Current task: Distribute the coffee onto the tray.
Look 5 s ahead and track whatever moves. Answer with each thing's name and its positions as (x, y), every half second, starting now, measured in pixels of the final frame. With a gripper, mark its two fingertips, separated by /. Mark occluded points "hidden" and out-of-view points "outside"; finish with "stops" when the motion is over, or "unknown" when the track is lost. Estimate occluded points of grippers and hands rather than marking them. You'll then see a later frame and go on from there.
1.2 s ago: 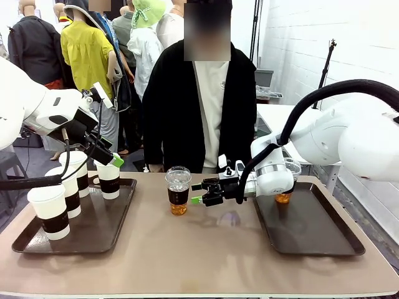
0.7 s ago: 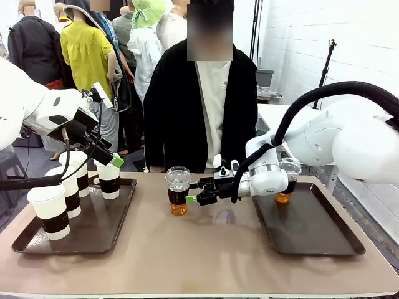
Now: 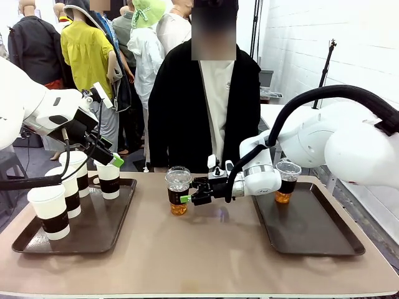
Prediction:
clear plastic cup of iced coffee: (178, 191) (178, 191) (178, 191) (189, 189) (207, 187) (225, 185) (241, 187) (257, 190) (273, 194) (288, 202) (297, 207)
robot's right gripper: (183, 187)/(181, 199) (176, 187)/(175, 198) (173, 190)/(172, 198) (173, 187)/(172, 195) (190, 178)/(190, 185) (219, 185)/(221, 193) (220, 186)/(223, 194) (235, 186)/(237, 194) (265, 194)/(267, 203) (287, 204)/(289, 213) (288, 206)/(289, 215)

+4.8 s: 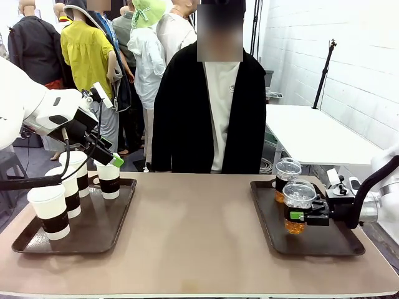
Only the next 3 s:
robot's right gripper: (289, 206)/(290, 215) (287, 206)/(287, 214) (287, 205)/(287, 215) (291, 204)/(292, 216) (305, 212)/(305, 223) (310, 214)/(310, 225) (309, 215)/(310, 225)

